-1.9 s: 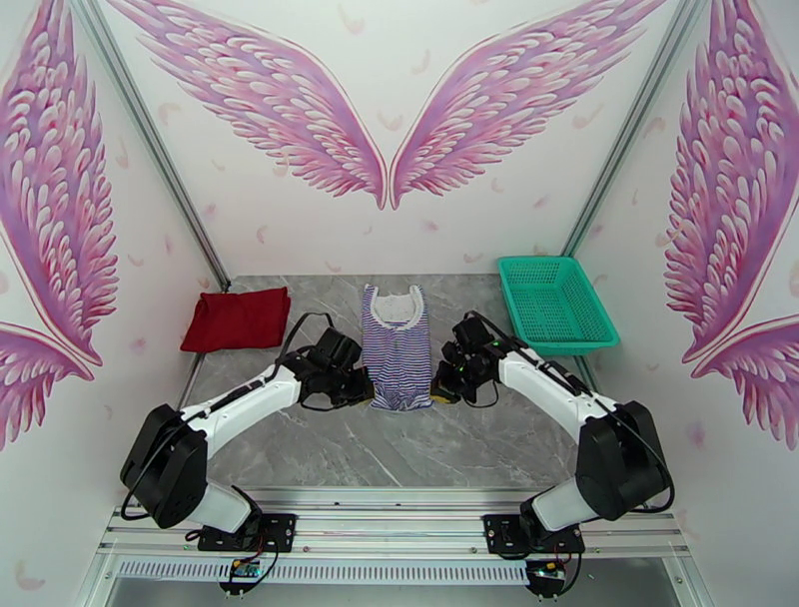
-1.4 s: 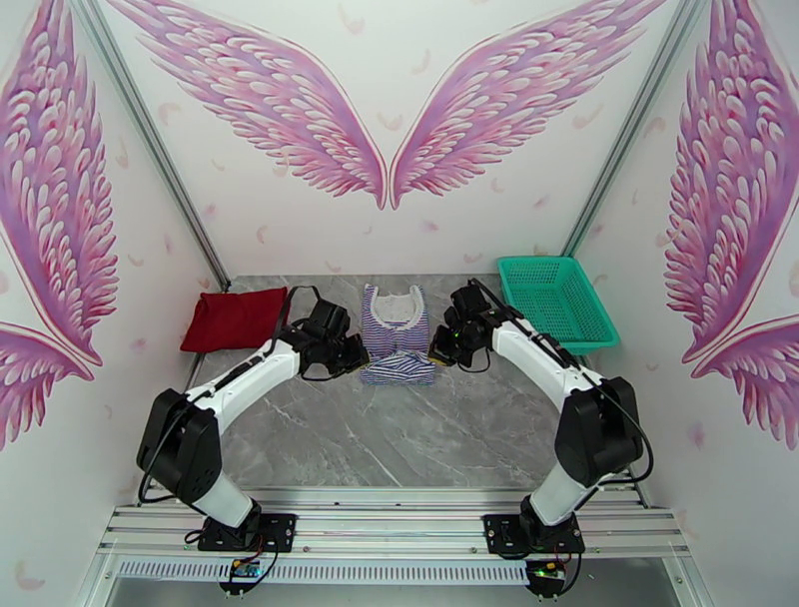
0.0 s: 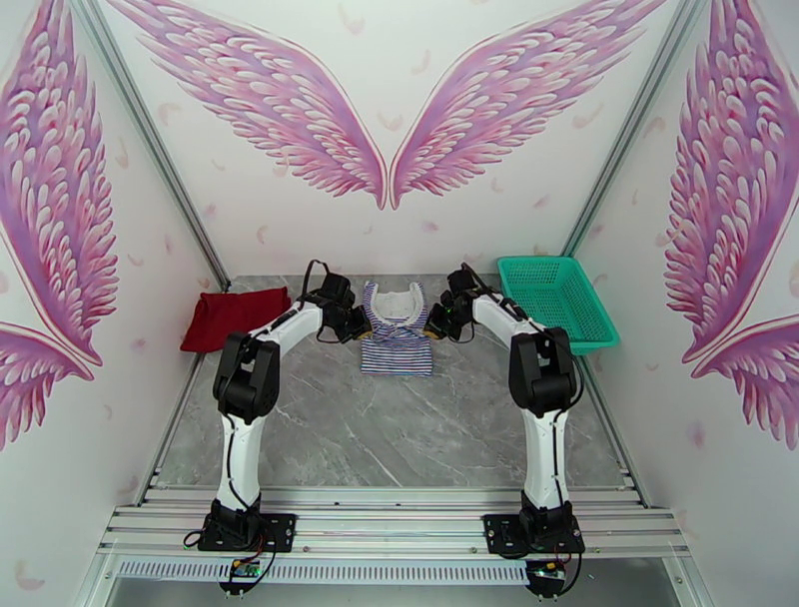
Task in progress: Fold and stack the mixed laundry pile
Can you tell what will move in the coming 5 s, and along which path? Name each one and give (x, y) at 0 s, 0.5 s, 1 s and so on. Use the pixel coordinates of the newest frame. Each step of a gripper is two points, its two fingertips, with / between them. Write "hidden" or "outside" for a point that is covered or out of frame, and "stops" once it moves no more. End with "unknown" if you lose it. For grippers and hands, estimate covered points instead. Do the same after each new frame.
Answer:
left gripper: (372, 333)/(372, 333) (370, 324)/(365, 328) (367, 314)/(358, 323) (365, 305)/(351, 318) (387, 329)/(385, 331) (382, 314)/(380, 316) (377, 332)/(369, 338) (372, 350)/(358, 361) (367, 368)/(347, 383) (370, 365)/(363, 371) (367, 375)/(367, 375)
right gripper: (422, 331)/(422, 331) (424, 325)/(429, 330) (425, 318)/(435, 328) (427, 312)/(442, 327) (407, 327)/(411, 331) (423, 312)/(426, 315) (424, 332)/(432, 339) (424, 351)/(437, 363) (424, 371)/(443, 387) (423, 365)/(430, 371) (425, 376)/(425, 376)

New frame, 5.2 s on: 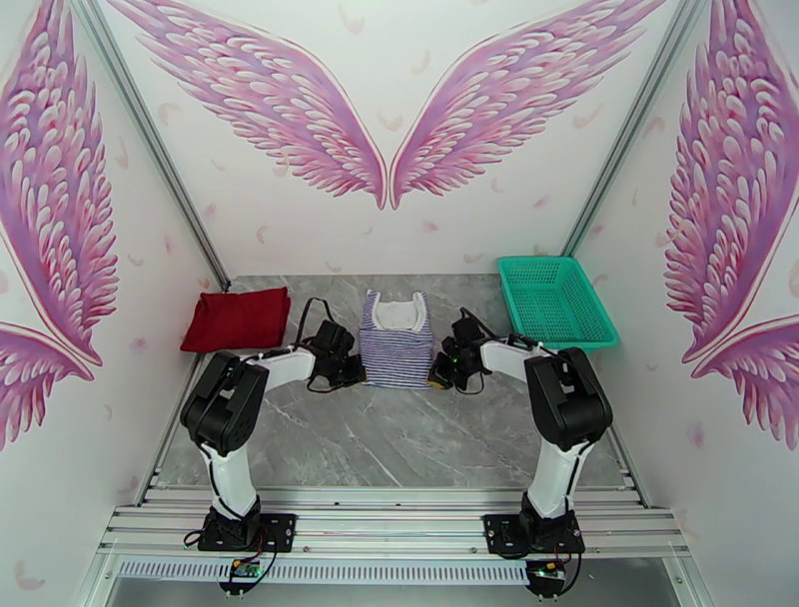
purple and white striped top: (397, 342) (397, 337) (398, 332) (397, 327) stops
left gripper: (366, 381)/(366, 381) (370, 354)/(370, 354) (373, 326)/(373, 326) (375, 307)/(371, 314) (360, 306)/(349, 318) (348, 310)/(331, 326) (342, 318)/(326, 334) (346, 318)/(326, 338) (364, 315)/(343, 345) (376, 317)/(357, 349) (379, 319)/(365, 341)
right gripper: (427, 382)/(427, 382) (426, 355)/(426, 355) (426, 327)/(426, 327) (423, 308)/(431, 316) (413, 308)/(422, 316) (393, 330)/(403, 338) (371, 359)/(381, 366) (371, 352)/(381, 358) (375, 345)/(385, 352) stops

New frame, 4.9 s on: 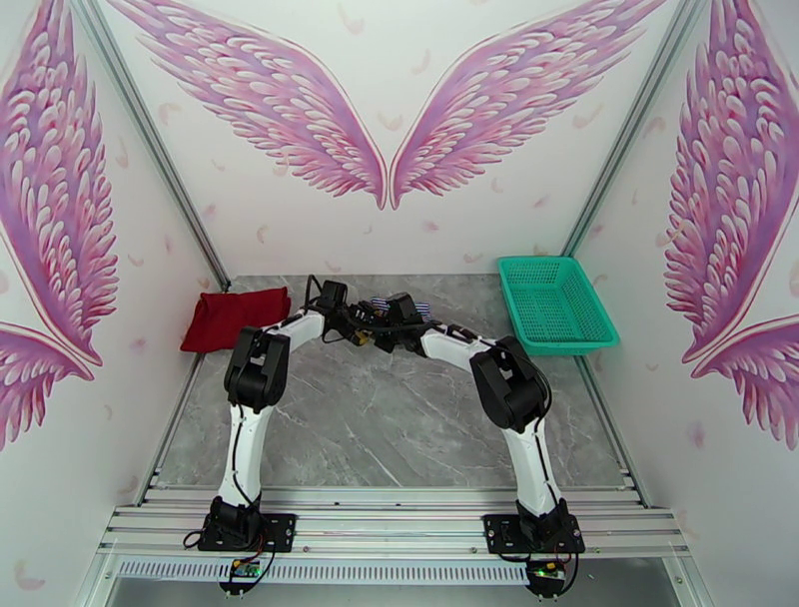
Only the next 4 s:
purple and white striped top: (398, 323) (397, 323) (349, 319) (302, 315) (258, 314) (232, 323) stops
left gripper: (380, 317)/(363, 343) (375, 327)/(372, 331) (332, 312)/(331, 314) (286, 301)/(286, 301) (240, 301)/(240, 301) (211, 312)/(209, 314) (211, 300)/(200, 310) (239, 326)/(221, 334) (275, 362)/(250, 364)
right gripper: (378, 341)/(388, 348) (373, 342)/(387, 348) (392, 341)/(404, 351) (405, 339)/(416, 352) (415, 341)/(426, 355) (449, 356)/(460, 369) (472, 361)/(491, 372) stops

